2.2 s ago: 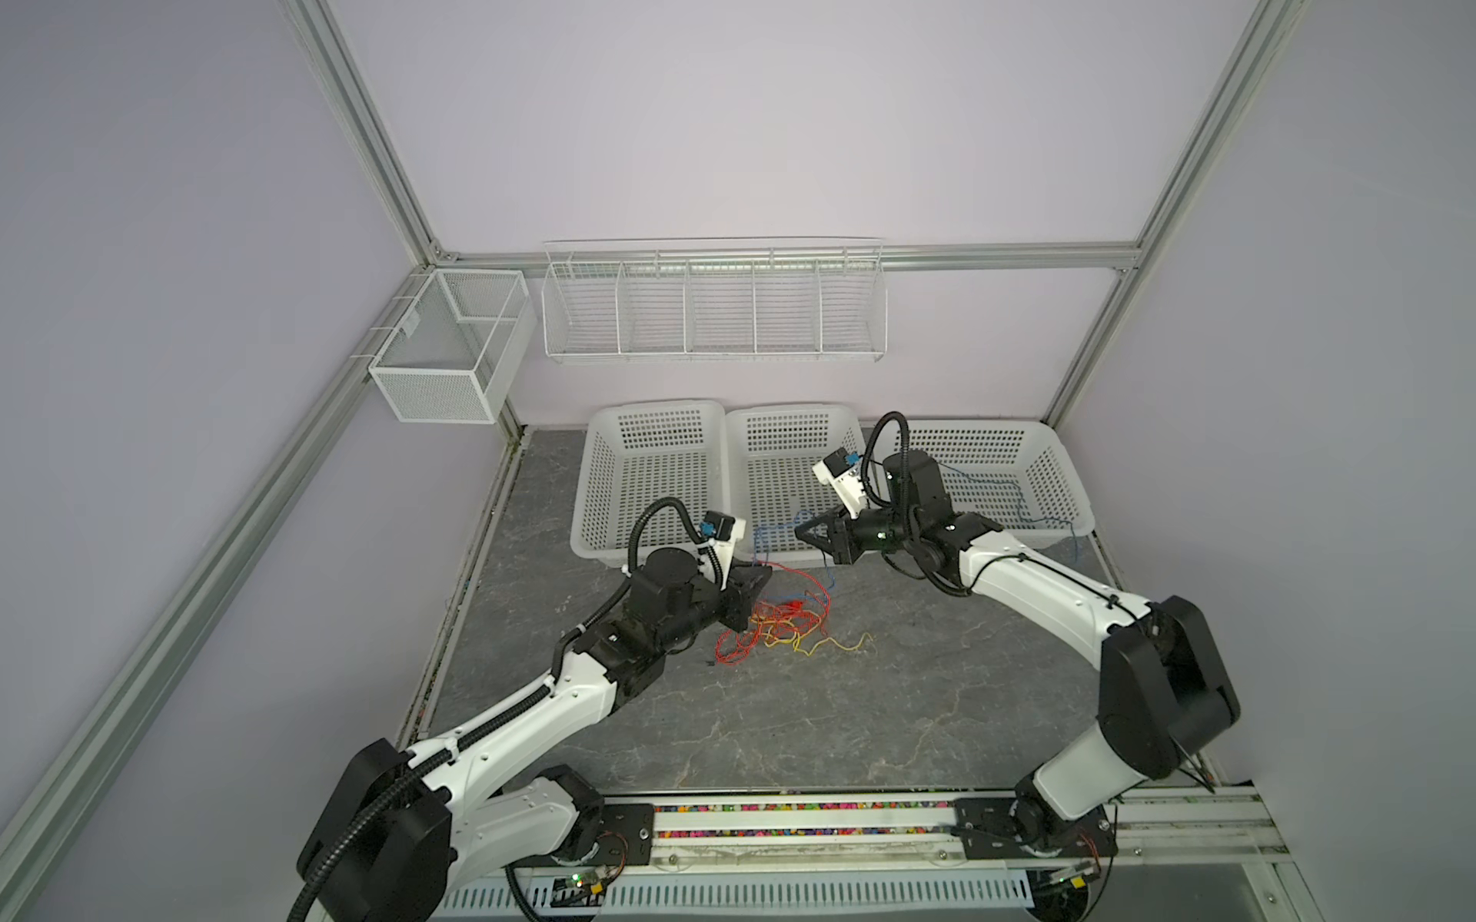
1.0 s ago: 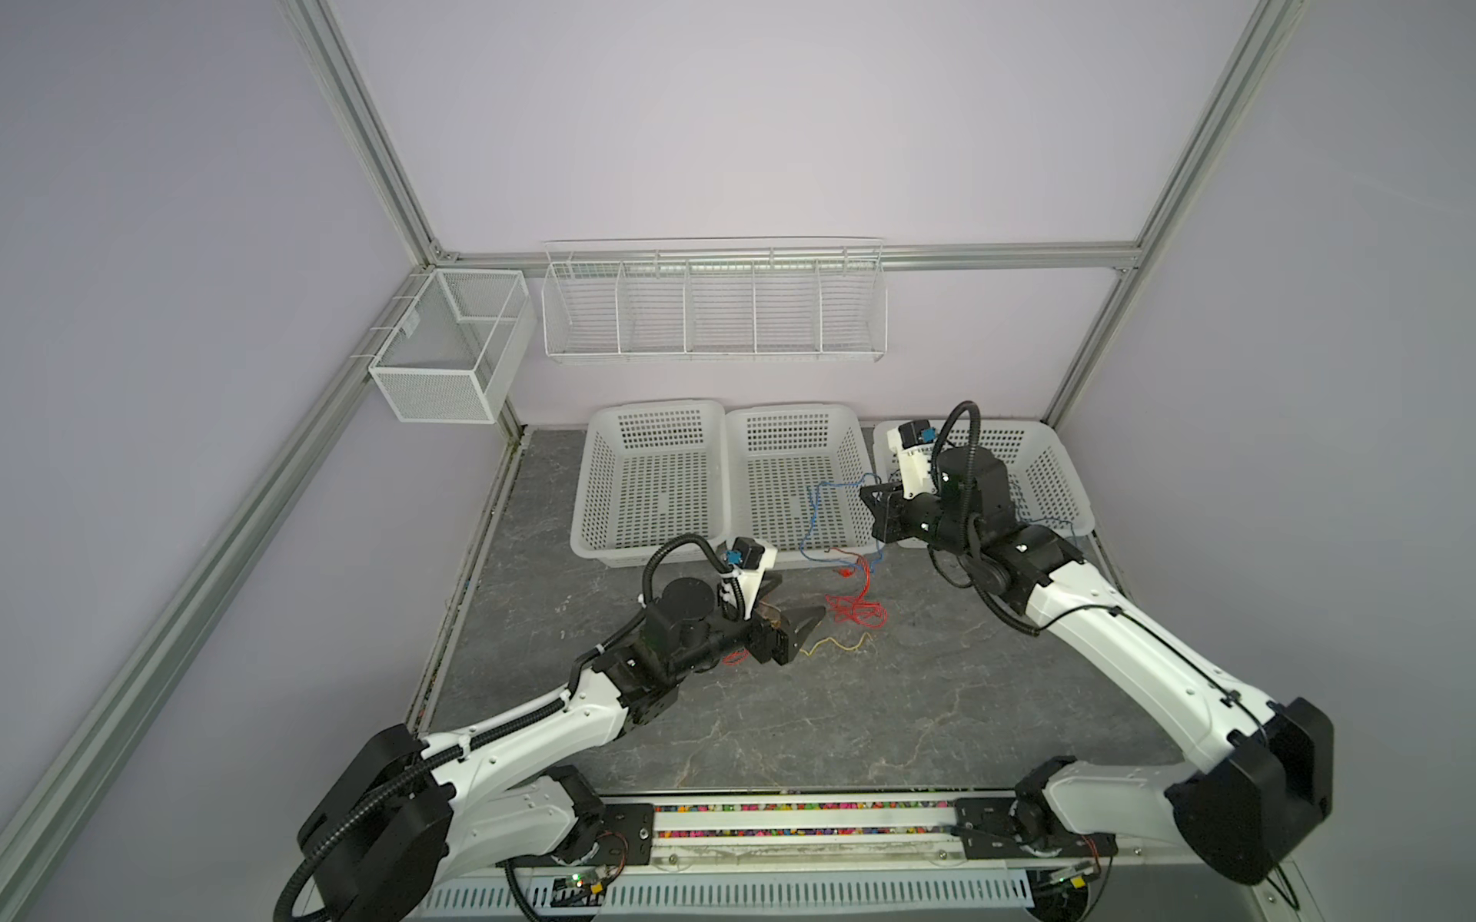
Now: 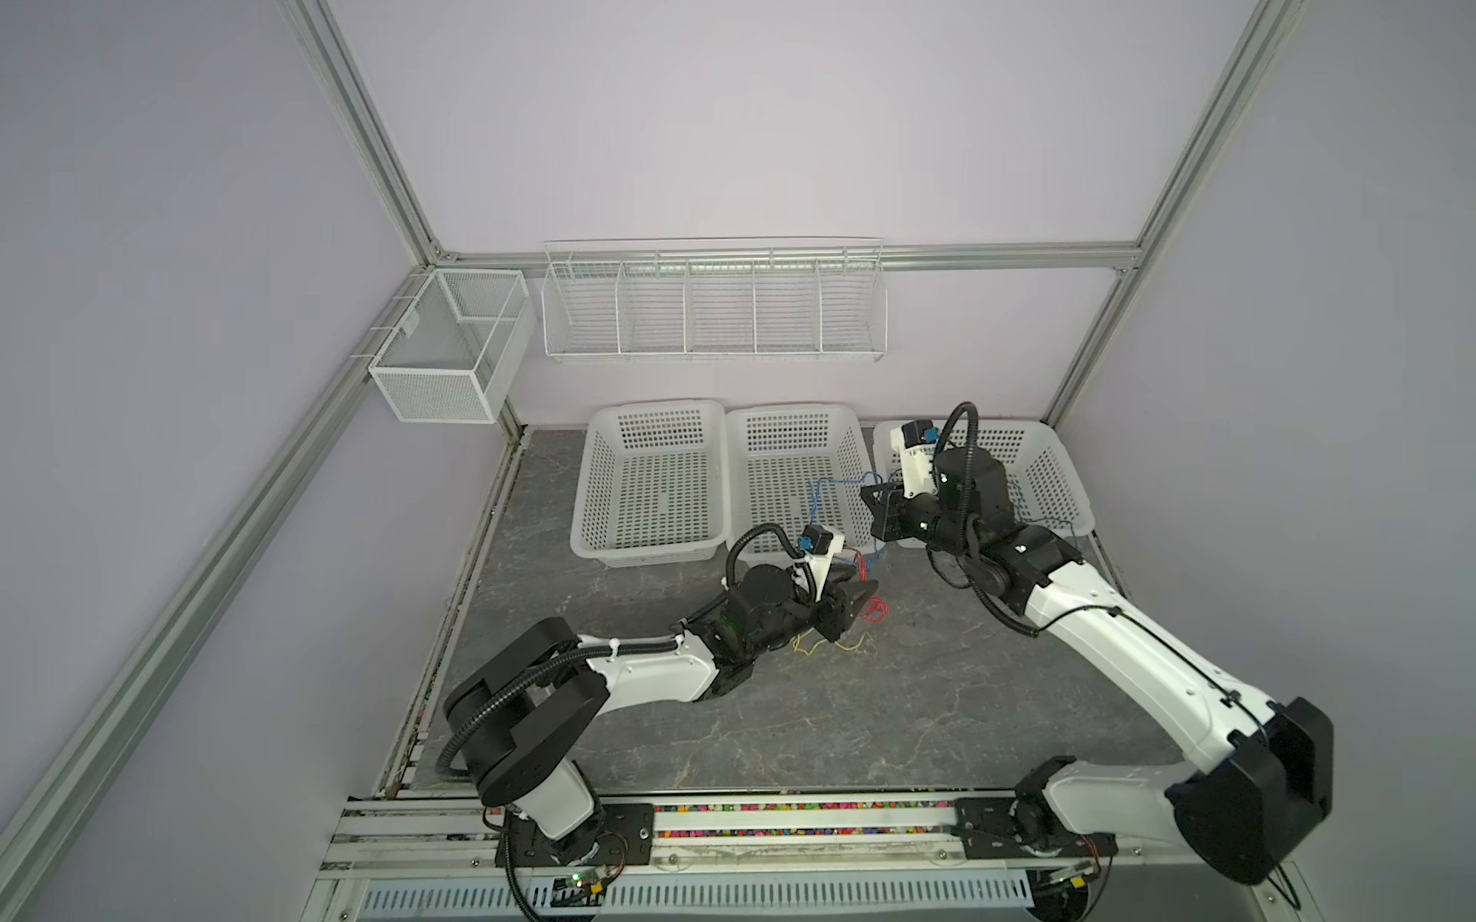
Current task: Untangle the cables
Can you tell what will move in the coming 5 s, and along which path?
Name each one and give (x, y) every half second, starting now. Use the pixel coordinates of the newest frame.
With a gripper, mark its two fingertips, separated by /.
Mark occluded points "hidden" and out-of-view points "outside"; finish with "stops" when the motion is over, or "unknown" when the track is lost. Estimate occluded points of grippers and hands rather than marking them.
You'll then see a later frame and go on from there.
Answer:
blue cable: (842, 516) (846, 506) (878, 495) (911, 485) (928, 482) stops
red cable with alligator clips: (863, 581) (858, 581) (824, 592) (801, 601) (803, 605) (804, 605) (801, 598) (795, 582) stops
red cable: (872, 606) (869, 616) (834, 620) (809, 625) (810, 629) (811, 628) (809, 624) (804, 609) stops
robot's left gripper: (857, 571)/(877, 586) (874, 583)/(876, 584) (846, 583)/(848, 585) (808, 592)/(810, 594) (811, 598)/(813, 600) (812, 599)/(814, 600) (809, 586)/(811, 587) (805, 563)/(806, 563) (796, 554)/(797, 555) (794, 553)/(796, 554) (790, 572)/(794, 573)
robot's right gripper: (861, 492)/(863, 492) (874, 496)/(875, 496) (903, 503)/(904, 503) (956, 476)/(958, 476) (971, 484)/(973, 484) (960, 491)/(982, 497) (922, 481)/(955, 483) (846, 568)/(870, 554) (798, 618)/(811, 602) (793, 605)/(797, 600) (817, 591)/(818, 590)

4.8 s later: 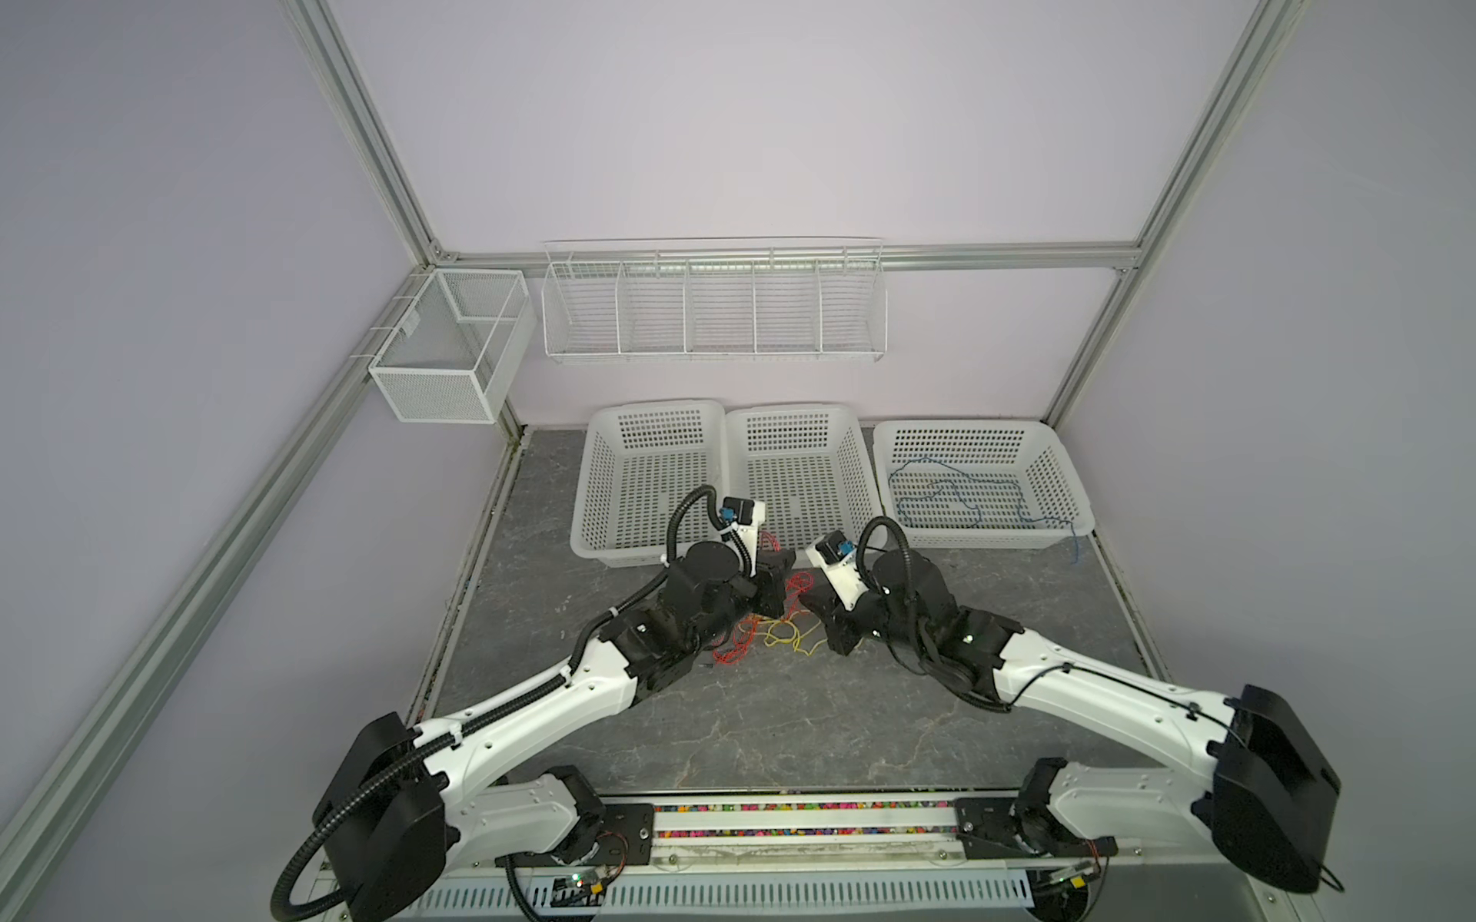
red cable with alligator clips: (789, 576) (805, 597) (826, 565) (847, 532) (830, 510) (816, 502) (812, 500) (810, 537) (816, 581) stops
red cable: (796, 602) (807, 622) (833, 624) (860, 627) (851, 619) (841, 612) (836, 607) (823, 598) (812, 607) stops
red cable: (745, 643) (756, 641) (805, 646) (853, 651) (839, 640) (826, 629) (822, 621) (803, 623) (787, 632) stops
yellow cable: (793, 634) (807, 638) (847, 646) (887, 653) (862, 659) (840, 660) (829, 657) (818, 667) (796, 680) (787, 672) (789, 666)
robot's left gripper: (790, 556)/(793, 556) (779, 594)/(795, 600) (778, 600)/(780, 601) (772, 602)/(775, 603) (771, 590)/(807, 611) (795, 566)/(835, 597) (825, 575)/(827, 576) (813, 558)/(815, 559) stops
robot's right gripper: (801, 597)/(802, 595) (844, 590)/(846, 589) (877, 572)/(879, 570) (889, 522)/(892, 520) (867, 478)/(869, 476) (841, 479)/(844, 477) (846, 477)/(848, 475) (849, 509)/(854, 506) (865, 542)/(902, 522) (871, 593)/(903, 569) (828, 597)/(856, 582)

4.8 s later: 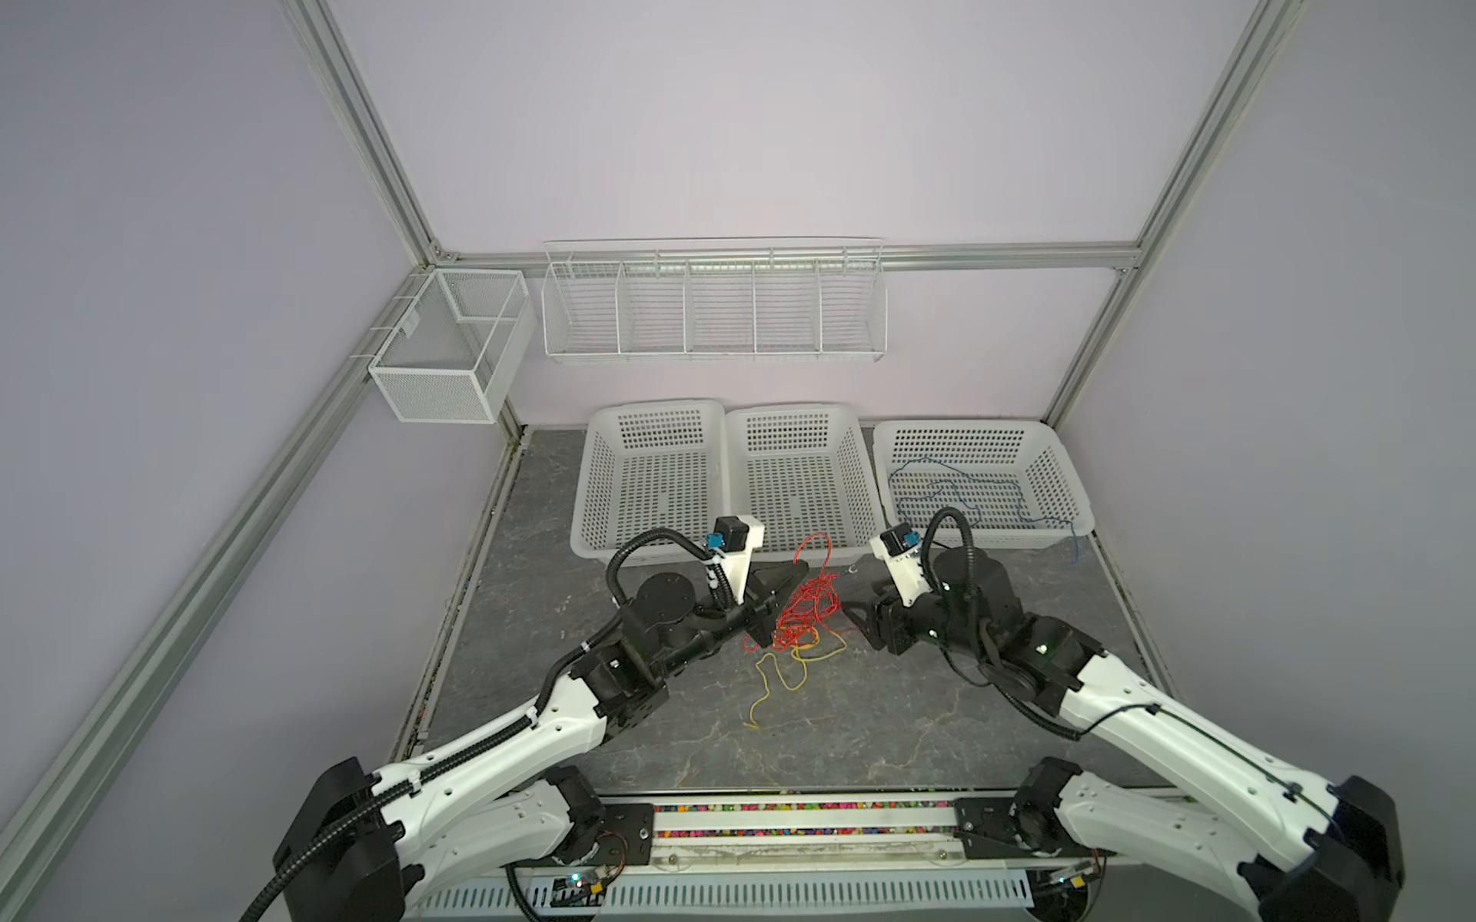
red cable with alligator clips: (814, 585) (809, 585) (799, 591) (779, 602) (776, 596) (815, 541) (806, 457) (796, 420) (799, 476) (813, 509) (819, 520)
red cable: (809, 606) (805, 609) (837, 609) (859, 612) (859, 622) (865, 623) (871, 621) (870, 622) (870, 622) (880, 615) (887, 597)
red cable: (784, 632) (786, 632) (763, 641) (743, 648) stops
yellow cable: (789, 666) (789, 666) (791, 648) (791, 634) stops
robot's left gripper: (804, 565)/(805, 567) (806, 565)/(807, 566) (743, 551)/(745, 552) (718, 542)/(721, 542) (765, 526)/(767, 527) (788, 497)/(790, 499) (785, 383)/(788, 384) (770, 337)/(772, 337) (780, 445)/(782, 445) (783, 497)/(792, 498) (769, 506)/(806, 514)
robot's right gripper: (843, 605)/(872, 587) (823, 588)/(828, 585) (883, 574)/(884, 573) (903, 597)/(906, 596) (874, 594)/(905, 586) (877, 587)/(924, 579) (901, 586)/(955, 583) (893, 597)/(942, 593) (888, 610)/(935, 605) (905, 613)/(910, 612) (909, 592)/(911, 592)

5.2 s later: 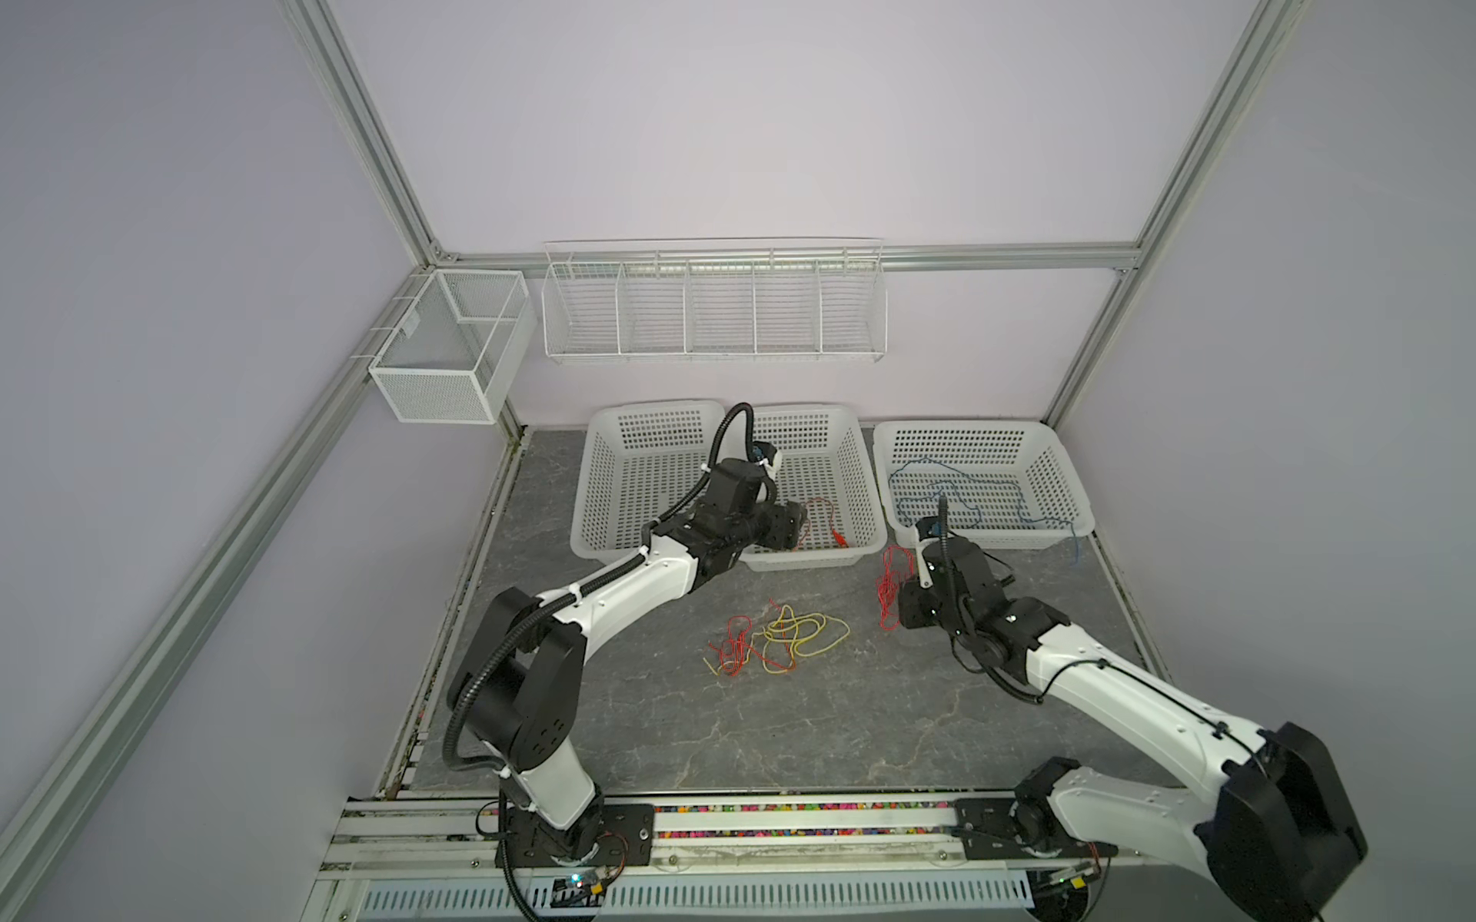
red cable: (888, 588) (849, 523) (824, 519) (814, 521) (817, 521) (819, 521) (819, 521) (819, 521) (819, 521) hidden (819, 521)
red cable: (740, 648) (740, 648) (740, 648) (740, 648) (740, 648) (740, 648) (740, 648) (738, 650) (740, 609) (733, 582) (737, 598)
robot's left gripper: (767, 505)/(806, 514) (746, 535)/(784, 545) (721, 565)/(761, 574) (715, 583)/(755, 590) (696, 578)/(739, 583) (680, 588)/(724, 588) (666, 588)/(710, 584) stops
robot's right gripper: (907, 584)/(909, 584) (866, 524)/(868, 524) (835, 516)/(842, 515) (832, 518)/(844, 515) (800, 563)/(818, 553) (761, 623)/(780, 606) (747, 654)/(766, 635) (742, 646)/(744, 644) (744, 605)/(746, 604) (731, 577)/(733, 576) (743, 585)/(744, 584)

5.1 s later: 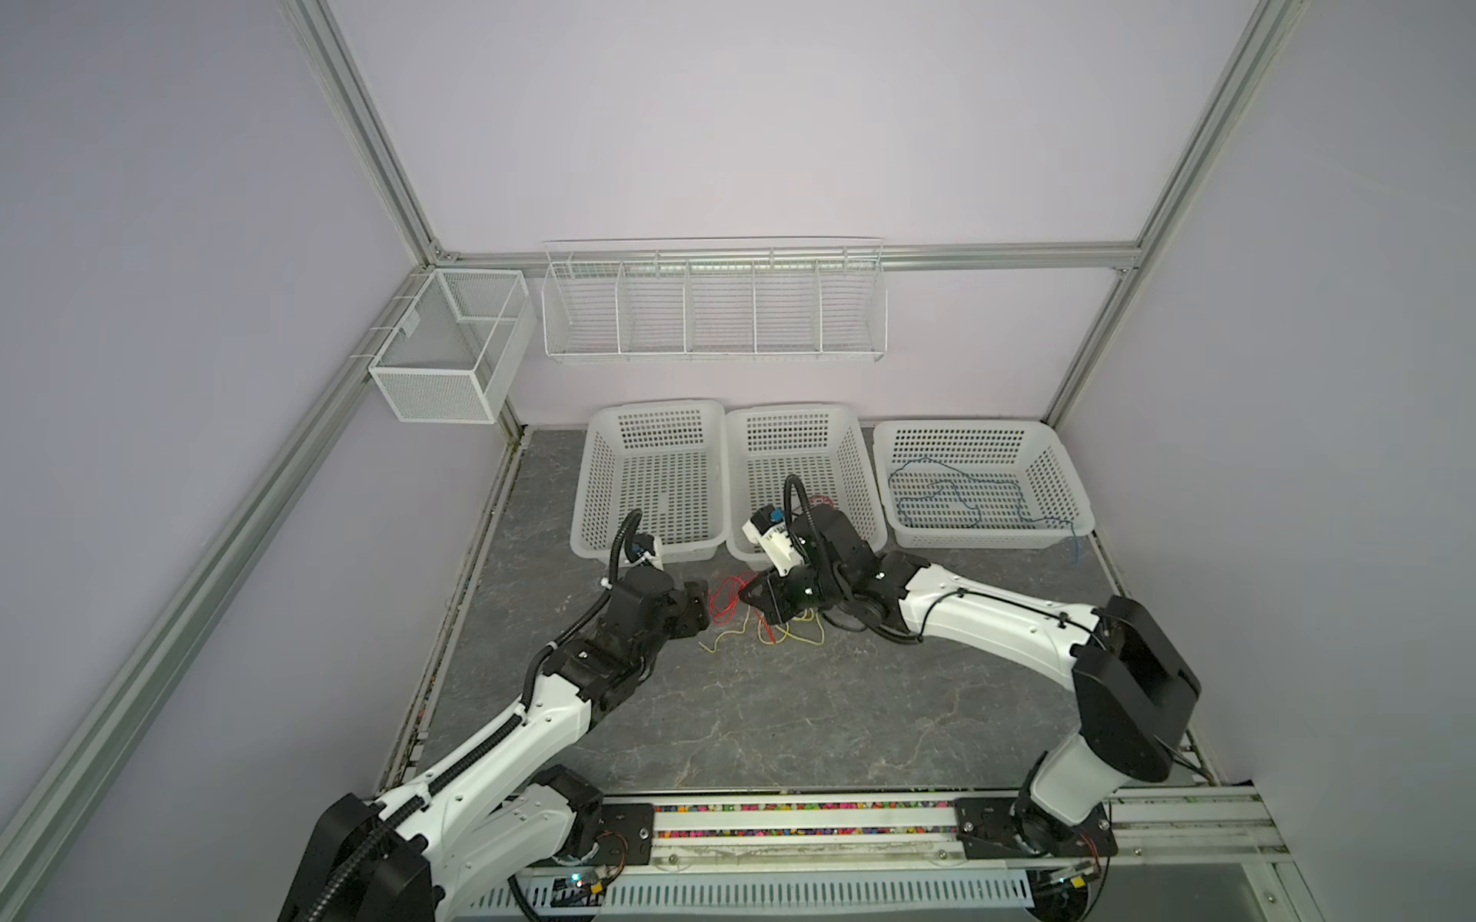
red cable: (738, 604) (731, 625) (738, 567) (763, 548) (785, 535) (799, 528) stops
yellow cable: (773, 627) (775, 632) (777, 625) (779, 621) (781, 619) (781, 618) (778, 620) (775, 616) (775, 605) (780, 589) (786, 573)
robot's left gripper: (661, 592)/(704, 586) (659, 590)/(703, 583) (655, 585)/(699, 577) (675, 585)/(716, 582) (691, 593)/(732, 593) (701, 592)/(741, 593) (688, 601)/(730, 601) (684, 602)/(727, 602) (687, 597)/(728, 598) (694, 586)/(738, 591) (715, 592)/(762, 604)
robot's right gripper: (740, 596)/(742, 595) (729, 618)/(730, 617) (745, 565)/(746, 563) (811, 497)/(813, 497) (812, 511)/(826, 507) (800, 567)/(816, 558) (784, 647)/(800, 627) (791, 639)/(794, 635) (786, 614)/(787, 612) (792, 595)/(793, 593) (797, 586)/(798, 585)

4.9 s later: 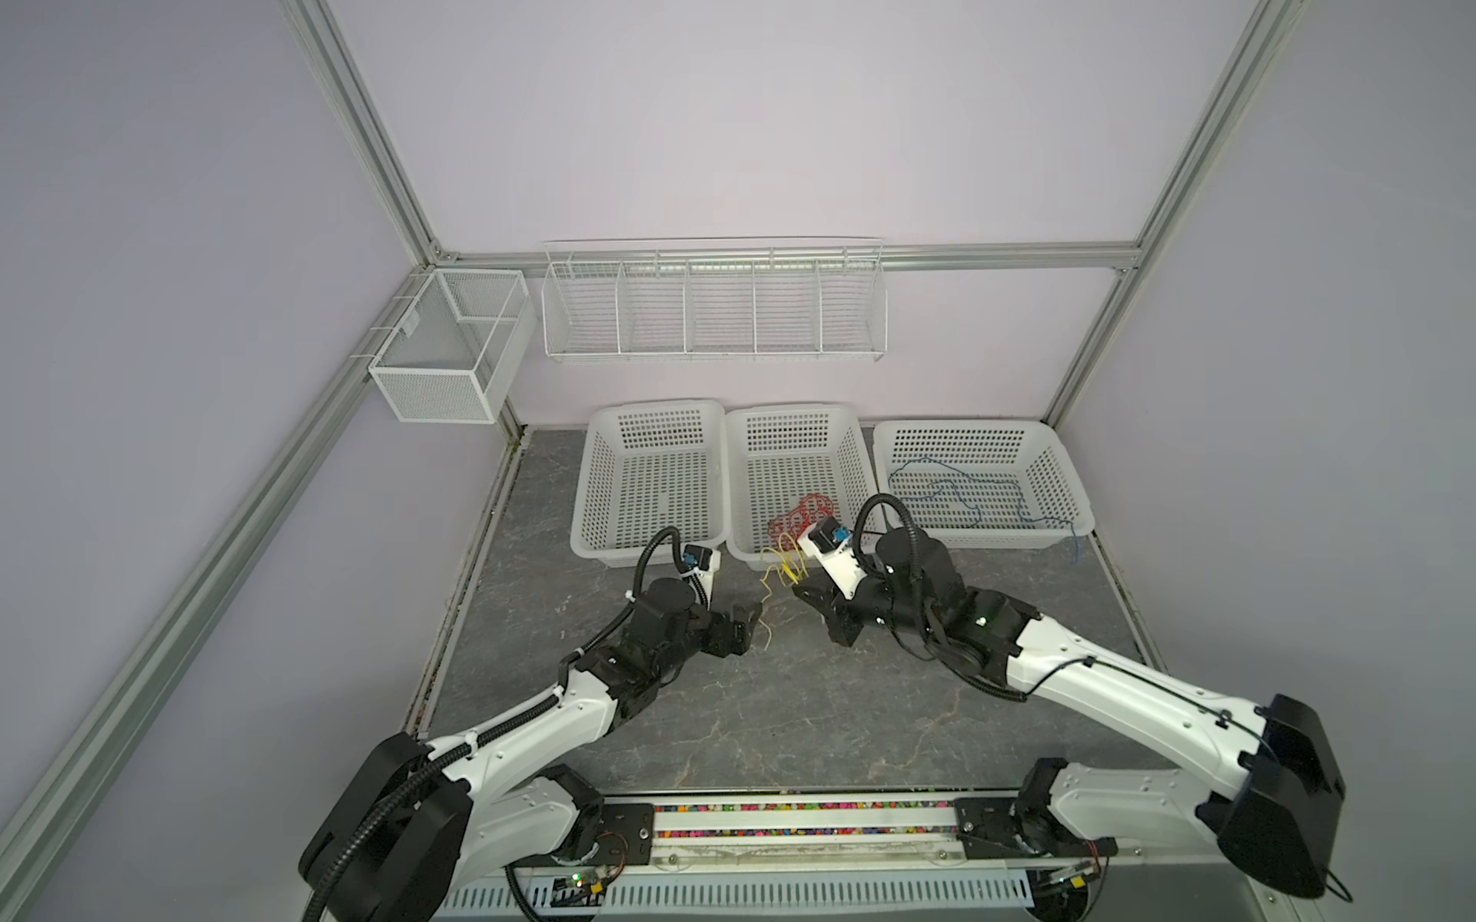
yellow cable: (784, 576) (796, 562) (797, 557) (801, 552) (803, 553) (819, 556) (830, 560) (812, 568) (792, 573) (772, 569) (789, 560)
robot's left gripper: (712, 596)/(759, 607) (730, 573)/(776, 590) (756, 564)/(792, 583) (780, 564)/(801, 577) (795, 566)/(797, 567) (758, 570)/(759, 570) (706, 572)/(708, 573) (712, 586)/(715, 587) stops
robot's right gripper: (795, 589)/(796, 588) (805, 582)/(807, 580) (810, 582)/(811, 579) (815, 578)/(816, 576) (829, 580)/(830, 578) (895, 548)/(897, 547) (961, 554)/(963, 554) (892, 564)/(894, 564) (820, 541)/(821, 540) (770, 564)/(771, 562) (827, 542)/(828, 540)

